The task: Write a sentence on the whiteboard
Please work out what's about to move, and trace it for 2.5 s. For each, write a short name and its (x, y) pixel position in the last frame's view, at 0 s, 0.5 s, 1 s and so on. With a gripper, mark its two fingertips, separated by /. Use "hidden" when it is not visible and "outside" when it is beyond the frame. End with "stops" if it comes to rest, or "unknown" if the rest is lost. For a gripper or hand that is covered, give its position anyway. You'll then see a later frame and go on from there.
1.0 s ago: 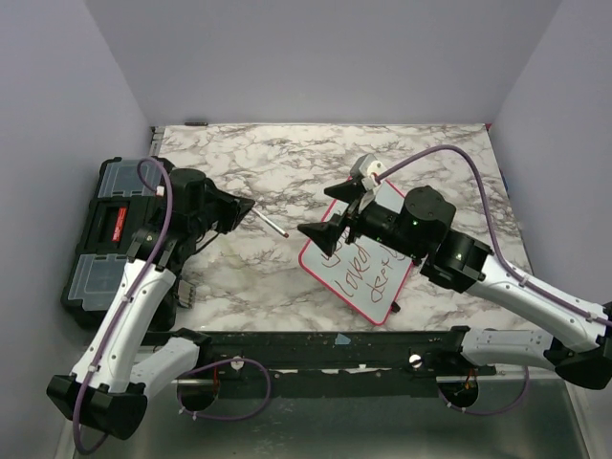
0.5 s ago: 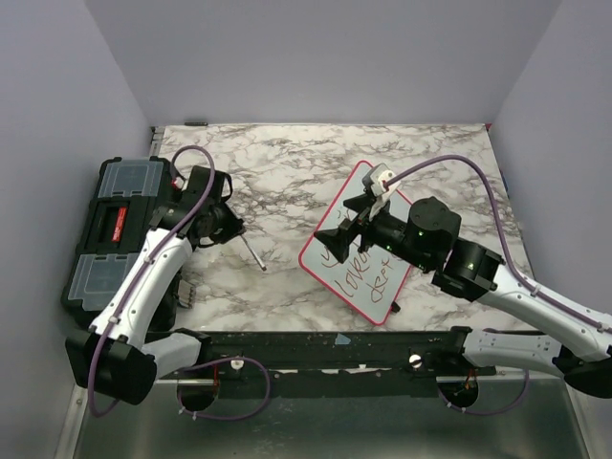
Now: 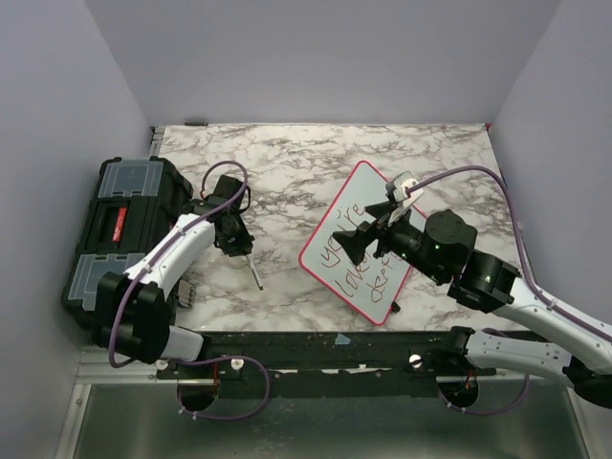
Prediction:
white marker with red cap: (252, 267) (267, 274) (277, 274) stops
robot's left gripper: (245, 252)/(248, 251) (262, 261)/(265, 260) (258, 261)/(274, 256) (241, 244)/(273, 238) (215, 234)/(251, 231) (199, 249)/(235, 248)
robot's right gripper: (335, 231)/(365, 207) (361, 230)/(395, 214) (374, 230)/(410, 218) (376, 234)/(412, 222) (384, 237)/(418, 230) (405, 245)/(436, 243)

